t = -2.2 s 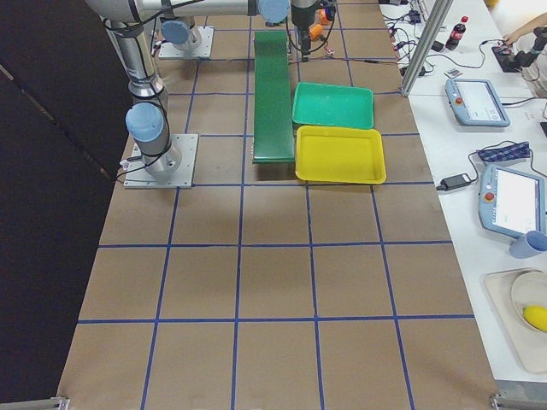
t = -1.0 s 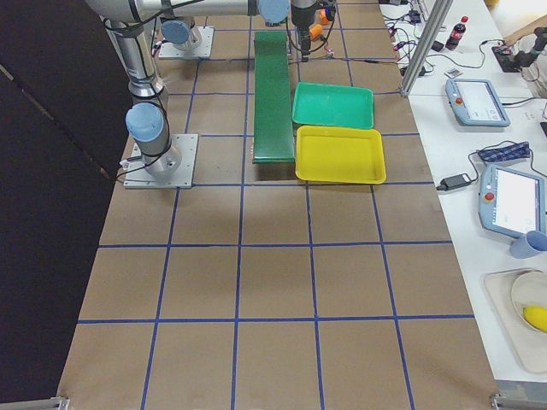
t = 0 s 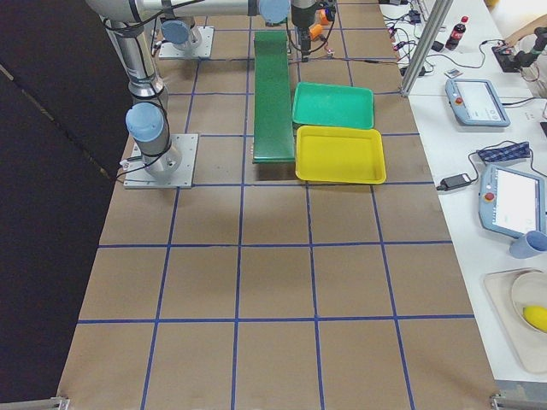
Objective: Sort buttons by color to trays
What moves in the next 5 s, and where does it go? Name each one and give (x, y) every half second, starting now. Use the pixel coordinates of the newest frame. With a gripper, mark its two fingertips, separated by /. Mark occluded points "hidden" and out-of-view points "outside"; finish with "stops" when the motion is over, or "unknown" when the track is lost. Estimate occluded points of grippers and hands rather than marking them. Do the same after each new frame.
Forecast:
robot's left gripper: outside outside outside outside outside outside/(316, 7) (324, 2)/(325, 12) (324, 3)/(325, 13) stops

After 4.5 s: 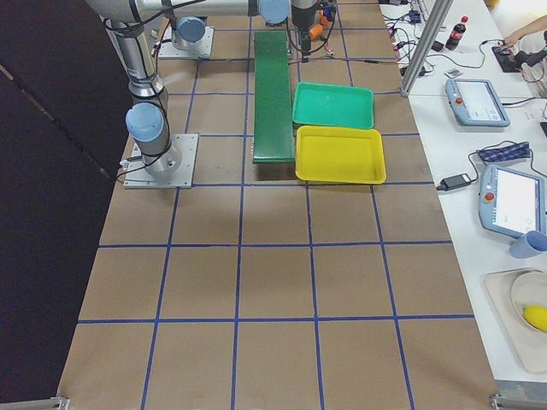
orange cylinder with white print: (323, 17) (323, 17) (323, 17) hidden hidden hidden hidden hidden hidden (269, 33) (269, 35)
robot's left gripper: (322, 6)/(323, 16) (322, 7)/(323, 17) (322, 8)/(323, 18) (322, 9)/(323, 18) (323, 7)/(324, 16) outside/(319, 8) outside/(301, 2) (277, 10)/(275, 18) (270, 21)/(268, 30) stops

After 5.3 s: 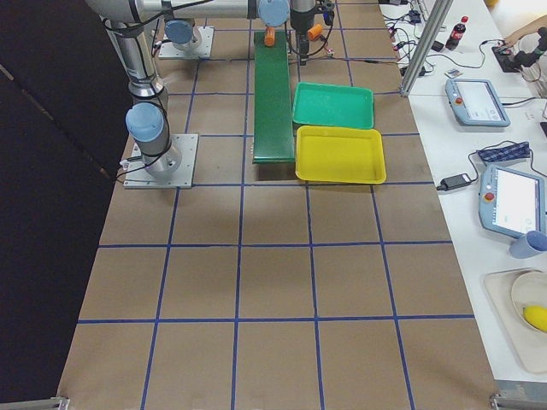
orange cylinder with white print: (269, 37) (270, 39) (270, 41) (270, 43) (270, 45) (270, 47) (270, 49) (270, 52) (270, 54) stops
robot's left gripper: (277, 14)/(275, 24) (299, 0)/(296, 10) (319, 7)/(313, 17) (321, 17)/(313, 26) (320, 21)/(311, 29) (319, 24)/(310, 31) (320, 23)/(311, 31) (319, 25)/(310, 33) (318, 28)/(309, 35) (320, 22)/(312, 29) (307, 2)/(303, 11)

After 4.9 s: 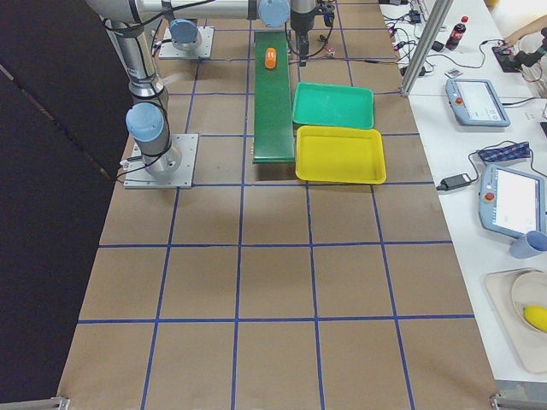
orange cylinder with white print: (270, 58) (270, 61) (270, 64) (271, 66) (271, 69) (271, 72) (271, 74) (271, 78) (271, 81) (271, 83) (271, 86)
plain orange cylinder: hidden hidden hidden hidden (273, 35) (273, 37) (274, 40) (274, 43) (274, 45) (274, 48) (274, 50)
robot's left gripper: (310, 4)/(305, 13) (283, 1)/(284, 10) (277, 16)/(276, 24) (277, 22)/(275, 31) (275, 23)/(273, 33) (281, 14)/(279, 24) outside outside/(312, 1) outside/(320, 5) (312, 0)/(316, 8) (306, 4)/(311, 12)
robot's right gripper: (300, 49)/(303, 65) (300, 48)/(303, 65) (300, 49)/(303, 65) (301, 50)/(304, 67) (301, 52)/(303, 69) (299, 56)/(301, 72) (299, 57)/(301, 74) (302, 61)/(303, 78) (303, 62)/(304, 79) stops

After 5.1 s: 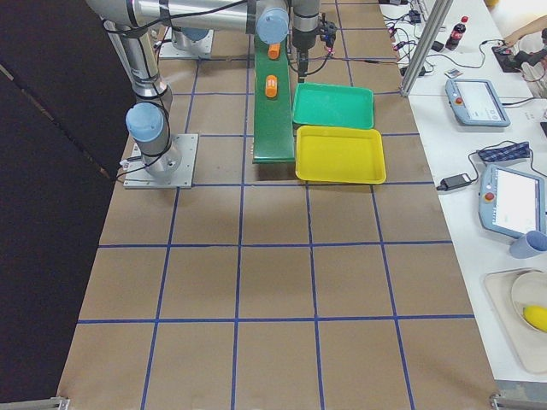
orange cylinder with white print: (271, 86) (271, 89) (271, 92) (271, 95) (271, 98) (272, 100) (272, 103) (272, 107) (272, 110) (272, 113) (272, 117)
plain orange cylinder: (274, 50) (274, 52) (274, 54) (274, 56) (273, 59) (272, 61) (272, 64) (272, 66) (272, 69) (272, 72) (272, 74)
robot's left gripper: (306, 4)/(311, 12) (303, 8)/(306, 12) outside/(304, 2) outside/(292, 2) (277, 20)/(276, 23) (271, 29)/(271, 32) (272, 25)/(272, 32) (288, 1)/(289, 11) outside/(293, 2) (281, 2)/(285, 11) (278, 6)/(282, 16)
robot's right gripper: (301, 65)/(301, 82) (301, 65)/(301, 82) (301, 65)/(301, 82) (301, 65)/(301, 82) (301, 65)/(301, 82) (301, 65)/(301, 82) (301, 65)/(301, 82) (300, 65)/(301, 82) (294, 56)/(295, 73) (290, 50)/(291, 67) (290, 44)/(291, 62)

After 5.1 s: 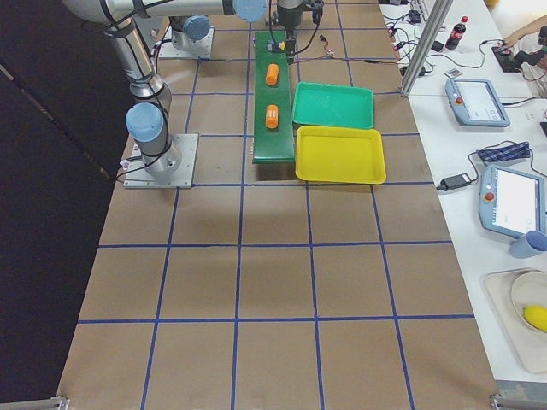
orange cylinder with white print: (272, 117) (272, 120) (272, 123) (272, 126) (273, 129) (273, 133) (273, 137) (273, 140) (273, 144) (273, 148) (273, 151)
plain orange cylinder: (272, 74) (272, 77) (273, 80) (273, 82) (273, 85) (273, 88) (273, 91) (273, 94) (273, 98) (273, 101) (273, 104)
yellow push button: (276, 46) (276, 48) (276, 51) (276, 53) (276, 55) (277, 58) (277, 61) (277, 64) (277, 66) (277, 69) (277, 71)
robot's left gripper: (278, 7)/(282, 16) (277, 11)/(280, 18) (280, 11)/(282, 15) (285, 10)/(286, 14) (290, 19)/(289, 24) (282, 31)/(281, 35) (277, 32)/(276, 37) (279, 27)/(277, 36) (291, 5)/(290, 15) outside (286, 0)/(279, 7)
robot's right gripper: (291, 43)/(291, 62) (296, 42)/(296, 59) (296, 40)/(297, 57) (295, 40)/(295, 57) (295, 40)/(295, 57) (294, 41)/(294, 58) (295, 43)/(295, 60) (288, 54)/(288, 71) (283, 71)/(283, 87) (280, 80)/(280, 96) (280, 79)/(280, 95)

